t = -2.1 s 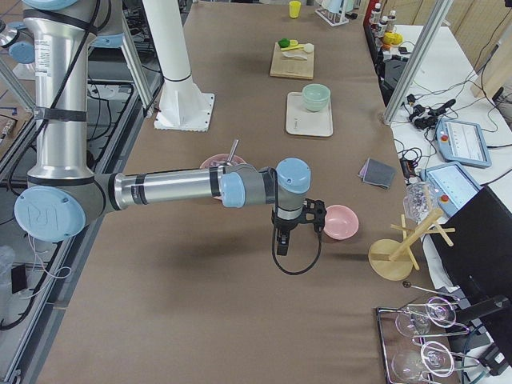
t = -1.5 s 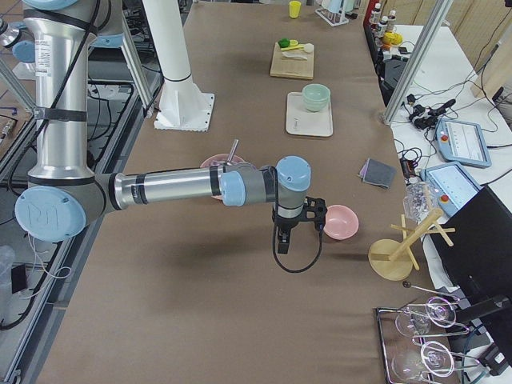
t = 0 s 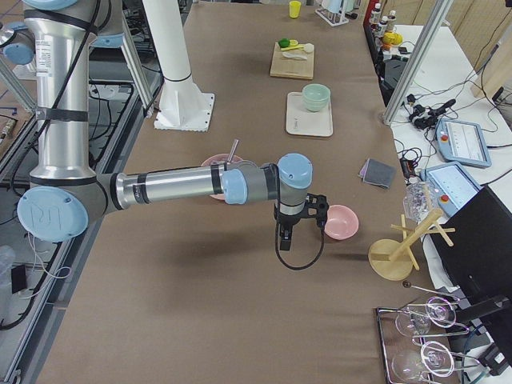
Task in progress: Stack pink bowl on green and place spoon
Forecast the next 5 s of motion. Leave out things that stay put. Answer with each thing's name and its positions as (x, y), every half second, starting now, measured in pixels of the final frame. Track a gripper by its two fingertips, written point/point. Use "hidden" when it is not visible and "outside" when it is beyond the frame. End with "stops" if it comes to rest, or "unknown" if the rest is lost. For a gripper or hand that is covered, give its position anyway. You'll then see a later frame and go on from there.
small pink bowl: (340, 222) (340, 222) (340, 222) (340, 222) (340, 222) (340, 222) (340, 222) (340, 222) (340, 218) (340, 213) (339, 208)
robot's left gripper: outside outside outside outside outside outside outside/(311, 2) outside/(313, 4) (317, 11)/(313, 16) (314, 22)/(312, 27) (311, 35)/(308, 41)
robot's right gripper: (285, 221)/(284, 247) (285, 220)/(285, 246) (288, 219)/(287, 245) (288, 219)/(287, 244) (290, 216)/(290, 241) (311, 211)/(315, 235) (335, 212)/(340, 236) (340, 219)/(341, 242) (333, 226)/(334, 248) (336, 225)/(336, 237) (341, 215)/(341, 216)

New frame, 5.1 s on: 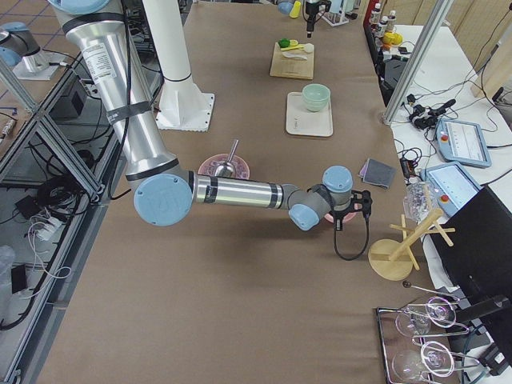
small pink bowl: (339, 207) (344, 190) (349, 173) (348, 171) (348, 169) (348, 168) (347, 166) (343, 141) (336, 110) (329, 94) (326, 82)
white spoon: (294, 55) (294, 55) (294, 55) (294, 55) (294, 55) (294, 55) (293, 55) (296, 49) (302, 42) (307, 40) (308, 41)
robot's left gripper: (311, 37)/(308, 43) (312, 45)/(309, 52) (308, 47)/(305, 54) (304, 51)/(302, 58) (302, 53)/(301, 59) (300, 57)/(299, 61) (298, 58)/(298, 60) (297, 56)/(297, 57) (308, 45)/(308, 46) (313, 43)/(313, 44) (313, 43)/(313, 43)
robot's right gripper: (342, 211)/(342, 212) (347, 192)/(347, 193) (348, 187)/(348, 188) (348, 183)/(348, 183) (348, 182)/(348, 183) (348, 181)/(348, 182) (347, 180)/(347, 181) (345, 156)/(345, 157) (336, 122)/(336, 123) (329, 100)/(329, 101) (322, 90)/(322, 91)

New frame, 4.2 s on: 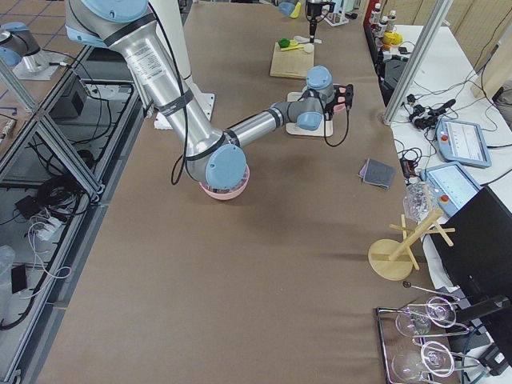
small pink bowl: (330, 100) (327, 88) (325, 76) stops
white spoon: (306, 40) (307, 40) (309, 41) (309, 41) (310, 42) (310, 48) (311, 54) hidden hidden hidden hidden
robot's left gripper: (312, 43)/(311, 44) (313, 43)/(313, 43) (313, 44)/(313, 44) (313, 44)/(313, 44) (315, 44)/(315, 44) (317, 49)/(318, 50) (313, 55)/(316, 59) (305, 64)/(307, 69) stops
robot's right gripper: (332, 113)/(332, 113) (326, 93)/(325, 94) (321, 90)/(321, 91) stops

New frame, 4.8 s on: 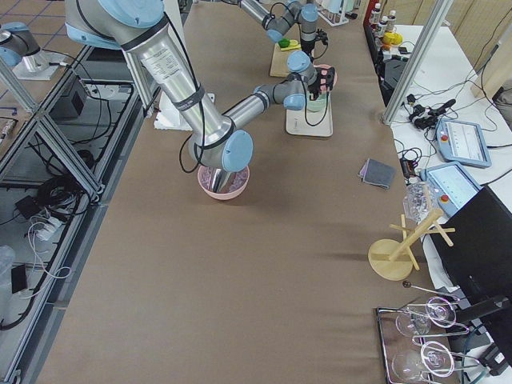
small pink bowl: (322, 76) (322, 76) (322, 77) (321, 77) (321, 78) (320, 79) (319, 81) (318, 85) (317, 89) stops
white spoon: hidden hidden hidden (313, 55) (314, 53) (314, 51) (316, 51) (320, 52) (323, 54) (323, 60) (320, 70)
robot's left gripper: (305, 65)/(308, 70) (307, 66)/(308, 70) (310, 64)/(311, 66) (315, 56)/(316, 57) (316, 52)/(317, 54) (316, 52)/(317, 54) (315, 52)/(317, 54) (316, 52)/(317, 54) (323, 54)/(324, 55) (327, 67)/(328, 68) (319, 83)/(319, 83)
robot's right gripper: (320, 92)/(320, 93) (319, 92)/(319, 93) (319, 93)/(319, 94) (317, 94)/(317, 94) (313, 95)/(313, 96) (317, 95)/(317, 96) (318, 93)/(318, 94) (319, 86)/(317, 99) (327, 88)/(325, 107) (335, 98)/(334, 118) (338, 100)/(337, 120)

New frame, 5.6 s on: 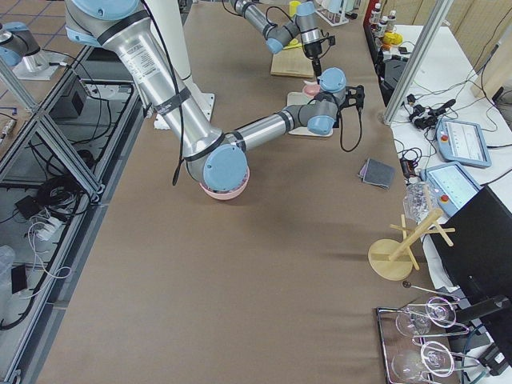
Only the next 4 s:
white spoon: (316, 82) hidden hidden (324, 90) stops
robot's left gripper: (320, 85)/(321, 85) (325, 81)/(326, 82) (330, 68)/(332, 70) (326, 46)/(329, 48) (319, 13)/(315, 20) (306, 10)/(302, 17) (304, 9)/(301, 17) (302, 1)/(299, 8) outside/(297, 2)
robot's right gripper: (337, 103)/(337, 124) (337, 105)/(337, 125) (339, 107)/(339, 128) (339, 143)/(343, 164) (325, 190)/(331, 212) (307, 216)/(318, 237) (307, 245)/(317, 270) (311, 237)/(316, 264) (313, 223)/(317, 249)

